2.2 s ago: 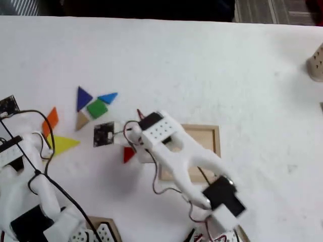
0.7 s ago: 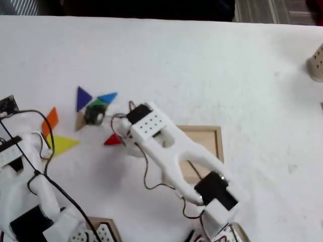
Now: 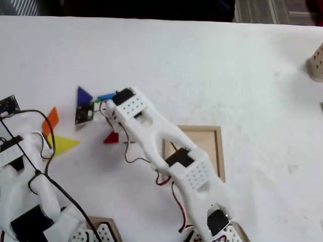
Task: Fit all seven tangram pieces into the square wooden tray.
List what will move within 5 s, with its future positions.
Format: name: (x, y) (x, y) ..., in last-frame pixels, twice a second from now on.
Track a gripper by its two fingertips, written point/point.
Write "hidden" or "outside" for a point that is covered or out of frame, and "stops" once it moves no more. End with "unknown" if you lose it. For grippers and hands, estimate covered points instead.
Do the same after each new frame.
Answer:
large red triangle: (126, 133) (125, 131) (124, 129) (124, 129) (124, 129) (124, 129) (124, 129) (120, 132) (113, 135) (108, 138) (107, 138)
right gripper: (134, 141)/(142, 137) (133, 140)/(141, 136) (131, 139)/(139, 135) (125, 131)/(133, 128) (124, 132)/(133, 128) (124, 133)/(132, 129) (123, 135)/(131, 130) (122, 140)/(130, 134) (121, 146)/(129, 140) (119, 150)/(126, 144) (114, 147)/(121, 145)

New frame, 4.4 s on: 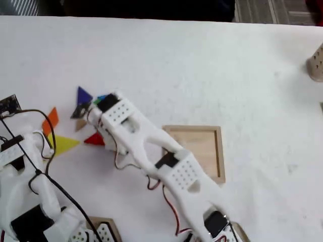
large red triangle: (108, 138) (107, 138) (110, 140) (126, 154) (136, 164) (137, 166) (132, 166) (118, 166) (112, 166) stops
right gripper: (120, 151)/(127, 144) (115, 147)/(122, 145) (112, 146)/(120, 147) (120, 154)/(128, 153) (137, 172)/(145, 170) (141, 179)/(149, 175) (138, 179)/(146, 175) (135, 179)/(143, 175) (132, 184)/(139, 178) (125, 185)/(133, 178) (121, 182)/(128, 175)

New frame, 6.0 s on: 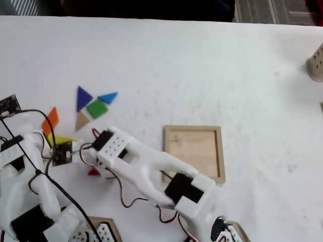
large red triangle: (111, 165) (104, 157) (97, 153) stops
right gripper: (116, 177)/(124, 170) (120, 169)/(128, 164) (119, 165)/(126, 161) (108, 166)/(116, 161) (96, 170)/(104, 163) (92, 168)/(100, 161) (91, 167)/(98, 160) (91, 167)/(98, 160) (90, 167)/(98, 160) (90, 168)/(98, 161) (87, 164)/(95, 157)
left gripper: (45, 159)/(39, 162) (45, 159)/(39, 162) (40, 161)/(34, 164) (31, 163)/(25, 166) (28, 163)/(22, 167) (28, 162)/(22, 166) (27, 164)/(21, 167) (23, 167)/(17, 170) (17, 173)/(11, 176) (10, 178)/(5, 182) (8, 180)/(3, 185)

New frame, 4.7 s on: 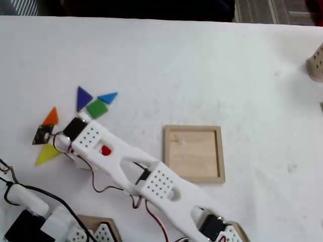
large red triangle: (96, 153) (96, 153) (97, 153) (97, 153) (97, 153) (98, 153) (104, 150) (111, 149) (121, 152) (127, 151) (126, 152)
right gripper: (90, 168)/(97, 161) (88, 165)/(95, 158) (89, 171)/(96, 163) (90, 174)/(98, 165) (92, 173)/(99, 164) (93, 171)/(100, 162) (97, 162)/(107, 154) (101, 155)/(114, 147) (106, 152)/(121, 141) (117, 151)/(130, 139) (124, 151)/(135, 142)
left gripper: (8, 180)/(3, 185) (8, 180)/(3, 185) (8, 180)/(3, 185) (8, 180)/(3, 185) (8, 180)/(3, 185) (8, 180)/(3, 184) (9, 179)/(3, 183) (9, 178)/(4, 183) (9, 178)/(4, 183) (13, 175)/(7, 179) (20, 169)/(13, 173)

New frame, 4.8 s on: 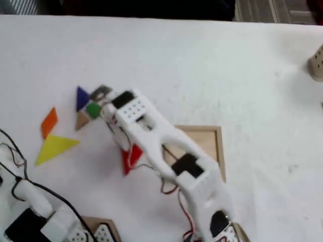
large red triangle: (128, 151) (122, 153) (117, 156) (114, 158) (116, 159) (120, 159) hidden hidden hidden hidden hidden
right gripper: (126, 150)/(136, 139) (120, 151)/(133, 147) (111, 162)/(125, 155) (106, 168)/(121, 160) (108, 168)/(123, 160) (111, 171)/(127, 161) (112, 174)/(131, 159) (110, 171)/(134, 149) (107, 169)/(137, 140) (105, 169)/(134, 141) (105, 169)/(133, 143)
left gripper: (18, 170)/(12, 174) (22, 166)/(16, 170) (24, 165)/(18, 169) stops

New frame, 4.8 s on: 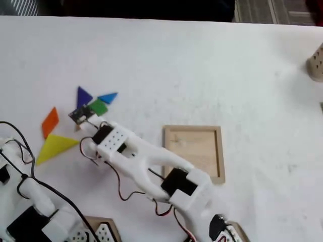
large red triangle: hidden hidden hidden hidden hidden (121, 154) (126, 160) (135, 168) (136, 169) stops
right gripper: (105, 169)/(134, 141) (105, 169)/(132, 145) (106, 169)/(132, 146) (106, 169)/(132, 147) (106, 169)/(132, 148) (108, 168)/(131, 151) (114, 165)/(133, 152) (122, 161)/(138, 153) (127, 167)/(143, 158) (132, 173)/(147, 163) (130, 178)/(145, 168)

